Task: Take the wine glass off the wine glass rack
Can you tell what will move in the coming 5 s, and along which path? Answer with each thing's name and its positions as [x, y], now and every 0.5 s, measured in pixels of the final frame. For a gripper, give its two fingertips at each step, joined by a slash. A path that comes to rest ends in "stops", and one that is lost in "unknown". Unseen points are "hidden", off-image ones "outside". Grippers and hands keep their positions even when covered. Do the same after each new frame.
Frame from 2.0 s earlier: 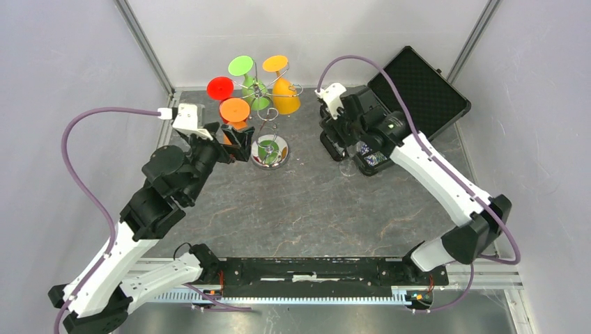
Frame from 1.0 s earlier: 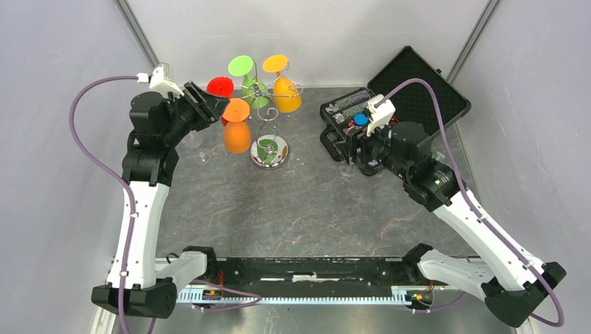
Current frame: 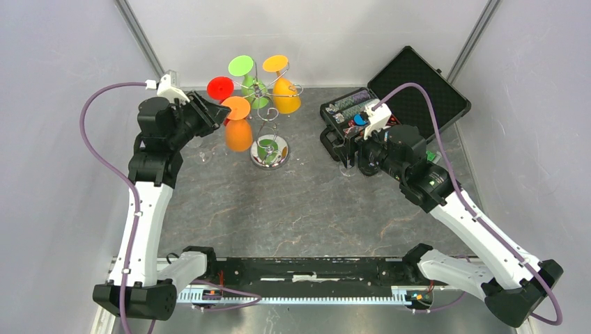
orange wine glass: [238, 130] [236, 133] [235, 131] [234, 129] [233, 127] [230, 124] [226, 120] [237, 122] [248, 137] [262, 160] [278, 164]
robot's left gripper: [223, 112]/[229, 108] [224, 112]/[229, 107] [222, 109]/[225, 105] [228, 107]/[230, 103] [230, 107]/[230, 107] [220, 103]/[220, 103] [223, 98]/[223, 98] [238, 101]/[238, 101] [241, 119]/[241, 119] [249, 150]/[249, 150] [252, 144]/[252, 144]
robot's right gripper: [335, 147]/[352, 137] [336, 148]/[353, 139] [339, 148]/[357, 139] [341, 149]/[359, 140] [341, 149]/[359, 140] [342, 148]/[359, 140] [339, 154]/[359, 143] [327, 163]/[346, 147] [304, 177]/[316, 155] [272, 188]/[282, 160] [293, 175]/[309, 151]

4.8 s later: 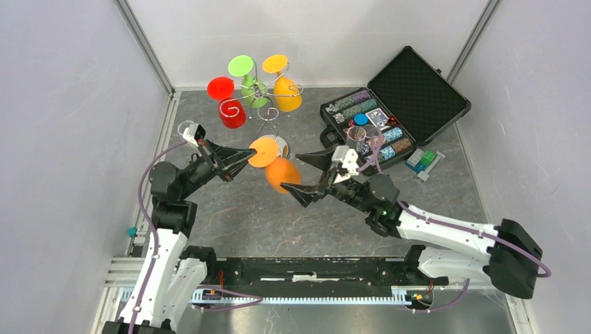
orange wine glass: [279, 170] [276, 150] [272, 140] [273, 139] [272, 141] [276, 145] [292, 134] [306, 142] [318, 159] [322, 164] [322, 162]
robot's left gripper: [255, 149]/[255, 149] [242, 134]/[242, 134] [234, 130]/[234, 130] [232, 128]/[232, 128] [230, 128]/[230, 128] [230, 128]/[227, 127] [249, 135]/[235, 127] [223, 141]/[239, 147] [223, 147]/[241, 152] stops
robot's right gripper: [281, 182]/[295, 155] [304, 170]/[310, 154] [302, 170]/[299, 157] [311, 161]/[312, 148] [293, 162]/[292, 152] [291, 163]/[291, 163] [311, 154]/[311, 154] [315, 170]/[315, 170] [331, 178]/[331, 178] [327, 173]/[327, 172] [326, 175]/[328, 173]

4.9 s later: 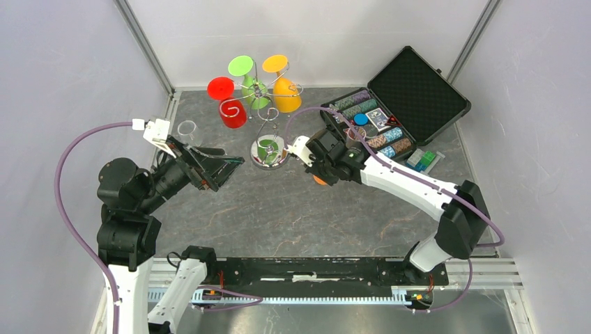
red wine glass: [229, 107] [229, 107] [229, 107] [229, 107] [229, 107] [227, 106] [225, 103] [223, 97] [222, 92] [226, 90] [222, 102]
robot's left gripper: [225, 149]/[243, 155] [224, 149]/[242, 153] [215, 136]/[236, 129] [205, 109]/[226, 96] [202, 95]/[214, 82] [213, 92]/[218, 84] [215, 86]/[215, 86] [213, 78]/[213, 78] [209, 75]/[209, 75] [217, 73]/[217, 73] [218, 86]/[218, 86]
robot's right gripper: [326, 175]/[327, 173] [319, 171]/[327, 158] [320, 157]/[334, 143] [321, 161]/[337, 148] [318, 163]/[333, 150] [317, 165]/[332, 152] [317, 163]/[332, 150] [317, 164]/[332, 151] [317, 165]/[332, 152] [316, 167]/[331, 153] [314, 172]/[333, 152]

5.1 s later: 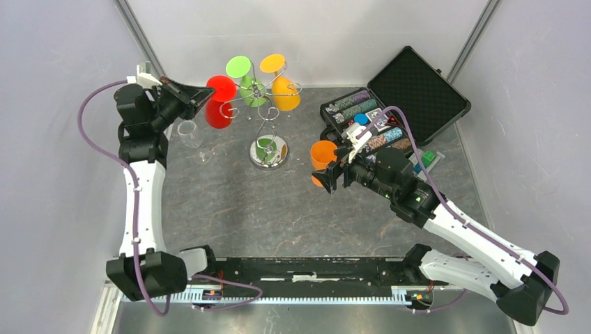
red wine glass: [220, 106] [192, 87] [243, 86] [272, 91] [275, 95] [275, 96] [279, 100] [299, 114] [346, 112] [376, 151] [377, 171]
robot's left gripper: [212, 89]/[212, 89] [188, 74]/[188, 74] [208, 62]/[208, 62] [223, 90]/[223, 90] [225, 89]/[225, 89] [222, 89]/[222, 89] [223, 91]/[223, 91] [234, 103]/[201, 101] [230, 124]/[226, 145] [226, 128]/[239, 141] [226, 129]/[242, 139]
robot's right gripper: [313, 171]/[333, 152] [311, 171]/[329, 151] [310, 157]/[325, 138] [309, 133]/[316, 113] [315, 136]/[314, 114] [304, 135]/[301, 112] [295, 125]/[294, 117] [305, 132]/[305, 132] [346, 128]/[346, 128] [375, 163]/[375, 163] [374, 201]/[374, 201]

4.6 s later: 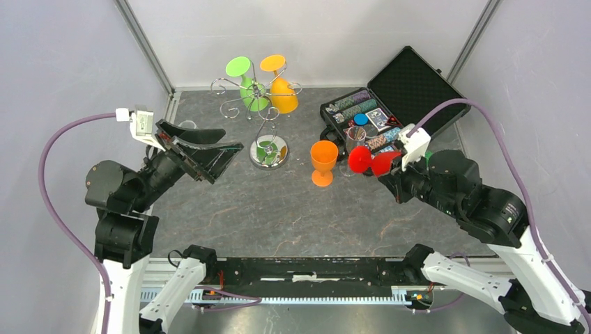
red wine glass: [380, 162] [375, 175] [369, 187] [368, 196] stops
robot's left gripper: [226, 129]/[241, 139] [226, 130]/[242, 140] [226, 131]/[243, 140] [221, 129]/[240, 137] [211, 123]/[231, 126] [223, 82]/[241, 73] [203, 76]/[218, 62] [227, 69]/[230, 57] [232, 60]/[232, 55] [235, 65]/[235, 63] [234, 60]/[234, 60]
robot's right gripper: [379, 176]/[379, 176] [372, 209]/[372, 209] [366, 203]/[368, 202] [360, 199]/[372, 190] [350, 179]/[368, 167] [323, 169]/[338, 157] [323, 172]/[337, 159] [321, 173]/[335, 161] stops

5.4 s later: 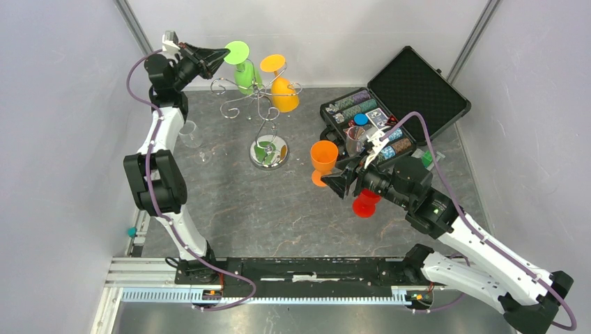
green wine glass: [245, 72] [253, 72] [247, 80] [237, 85] [199, 80] [196, 58] [222, 71] [251, 97] [257, 101] [261, 107] [300, 105]
robot's left gripper: [229, 50]/[229, 50] [239, 50]/[239, 50] [232, 56]/[232, 56] [225, 58]/[225, 58] [189, 55]/[189, 55] [169, 28]/[169, 28] [184, 56]/[184, 56] [208, 84]/[208, 84] [209, 89]/[209, 89] [208, 83]/[208, 83] [224, 87]/[194, 81]
robot's right gripper: [322, 176]/[334, 164] [322, 175]/[335, 163] [322, 175]/[335, 163] [323, 175]/[336, 162] [322, 179]/[340, 161] [324, 169]/[342, 153] [317, 145]/[325, 132] [283, 126]/[289, 112] [280, 126]/[280, 110] [278, 125]/[278, 125] [308, 125]/[308, 125]

